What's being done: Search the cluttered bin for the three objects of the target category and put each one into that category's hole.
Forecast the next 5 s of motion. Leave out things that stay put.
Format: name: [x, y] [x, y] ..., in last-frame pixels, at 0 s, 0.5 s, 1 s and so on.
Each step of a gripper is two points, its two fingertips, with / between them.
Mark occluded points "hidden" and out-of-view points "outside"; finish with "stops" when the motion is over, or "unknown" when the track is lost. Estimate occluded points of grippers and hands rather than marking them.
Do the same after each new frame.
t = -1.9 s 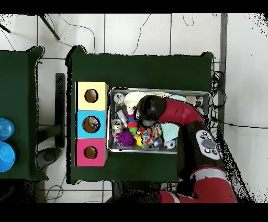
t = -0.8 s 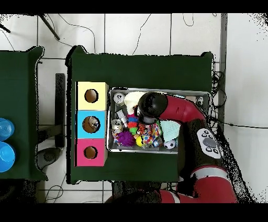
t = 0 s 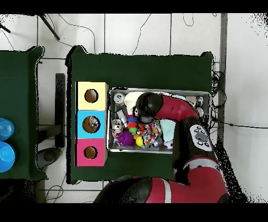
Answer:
gripper: [140, 115]/[148, 116] [140, 113]/[147, 114] [142, 113]/[149, 114] [142, 113]/[149, 114] [141, 113]/[148, 114] [140, 112]/[148, 114] [142, 112]/[146, 113] [142, 113]/[146, 113] [142, 113]/[145, 113] [139, 115]/[139, 115] [135, 114]/[135, 114]

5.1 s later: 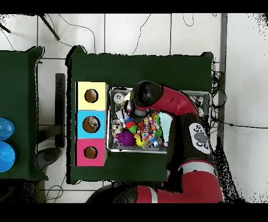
gripper: [134, 114]/[134, 114] [127, 110]/[127, 110] [118, 109]/[118, 109] [116, 106]/[116, 106] [116, 106]/[116, 106] [110, 110]/[110, 110] [100, 116]/[100, 116] [86, 123]/[86, 123] [84, 127]/[84, 127] [92, 132]/[92, 132] [95, 129]/[95, 129]

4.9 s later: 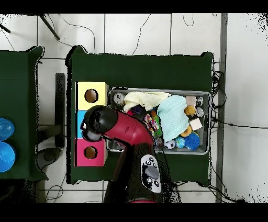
gripper: [95, 130]/[95, 130] [95, 128]/[95, 128] [95, 127]/[95, 127] [95, 126]/[96, 127] [95, 126]/[96, 126] [95, 125]/[95, 125] [98, 124]/[98, 124] [106, 126]/[106, 126] [125, 127]/[125, 127] [139, 122]/[139, 122] [149, 113]/[149, 113]

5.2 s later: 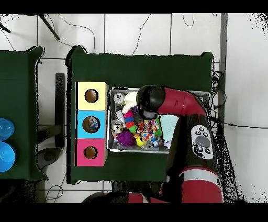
light blue cloth: [173, 117] [173, 117] [173, 117] [173, 117] [173, 117] [173, 117] [173, 117] [173, 117] [172, 117] [170, 116] [167, 114]
gripper: [156, 109]/[156, 109] [184, 108]/[184, 108] [209, 118]/[209, 118] [200, 120]/[200, 120] [190, 119]/[190, 119] [183, 120]/[183, 120] [173, 122]/[181, 125] [172, 122]/[180, 125] [169, 121]/[177, 124] [163, 119]/[170, 122] [158, 119]/[163, 120]

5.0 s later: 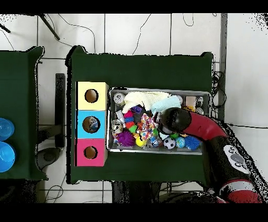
light blue cloth: [167, 114] [166, 114] [166, 114] [162, 114] [151, 116] [141, 115] [138, 115] [138, 114] [139, 114] [140, 114] [141, 114]
polka-dot cloth: [148, 126] [146, 126] [146, 126] [144, 127] [139, 130] [131, 128] [129, 130] stops
gripper: [159, 119]/[167, 121] [160, 119]/[160, 119] [160, 119]/[160, 119] [155, 119]/[155, 119] [143, 115]/[143, 115] [133, 111]/[133, 111] [130, 109]/[130, 109] [128, 107]/[134, 109] [127, 108]/[135, 111] [132, 106]/[139, 110] [144, 104]/[152, 108]

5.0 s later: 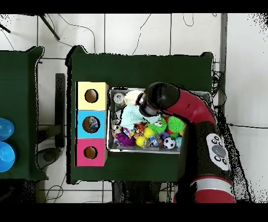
gripper: [146, 104]/[153, 108] [147, 107]/[155, 111] [150, 116]/[158, 120] [161, 126]/[168, 131] [160, 141]/[167, 146] [151, 152]/[158, 156] stops

